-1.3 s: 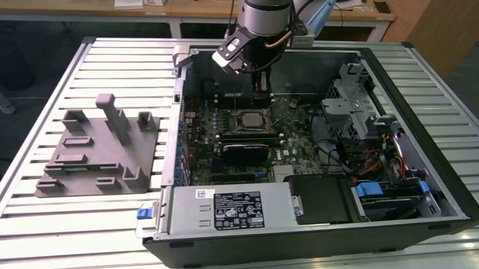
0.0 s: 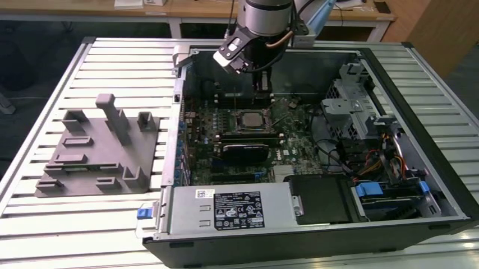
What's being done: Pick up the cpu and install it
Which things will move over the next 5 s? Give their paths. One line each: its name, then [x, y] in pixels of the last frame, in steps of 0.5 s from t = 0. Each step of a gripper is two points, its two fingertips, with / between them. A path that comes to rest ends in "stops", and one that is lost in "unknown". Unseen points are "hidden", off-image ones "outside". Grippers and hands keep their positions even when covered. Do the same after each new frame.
gripper: [258, 110]/[258, 110] [259, 110]/[259, 110] [260, 110]/[260, 110] [262, 110]/[262, 110] [263, 110]/[263, 110] [265, 110]/[265, 110] [268, 110]/[268, 110] [272, 110]/[271, 109] [274, 109]/[274, 109] stops

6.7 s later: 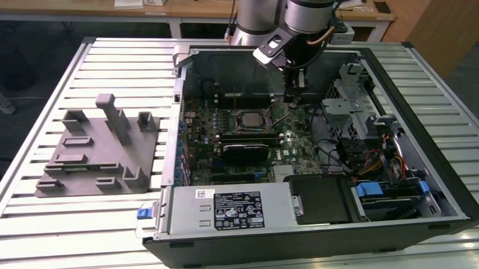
metal CPU socket load plate: [278, 113] [278, 113] [278, 113] [278, 113] [278, 113] [278, 113] [278, 113] [276, 112] [273, 112] [271, 111] [268, 111]
gripper: [287, 107]/[287, 107] [291, 107]/[291, 107] [293, 108]/[293, 108] [294, 110]/[294, 109] [294, 112]/[294, 112] [294, 113]/[294, 113] [293, 114]/[293, 113] [290, 114]/[290, 114] [287, 114]/[287, 114] [283, 114]/[283, 114] [278, 114]/[278, 114]

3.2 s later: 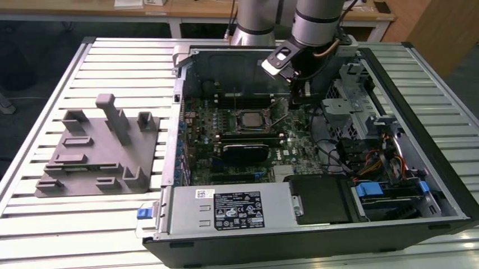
metal CPU socket load plate: [278, 113] [275, 112] [272, 112] [270, 111] [266, 111] [262, 113] [259, 115] [255, 117] stops
gripper: [292, 114]/[292, 113] [289, 114]/[289, 114] [286, 114]/[286, 114] [281, 114]/[281, 114] [276, 114]/[276, 114] [271, 115]/[271, 114] [266, 115]/[266, 115] [261, 115]/[261, 115] [259, 116]/[259, 116] stops

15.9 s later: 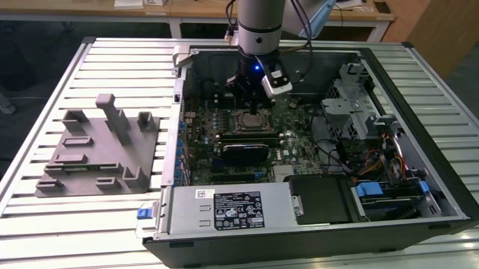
gripper: [253, 117]/[253, 117] [253, 116]/[253, 116] [253, 116]/[253, 116] [253, 116]/[253, 116] [254, 115]/[253, 115] [254, 112]/[254, 112] [254, 110]/[254, 110] [253, 110]/[253, 110] [248, 111]/[248, 110] [241, 111]/[241, 111] [236, 111]/[235, 111]

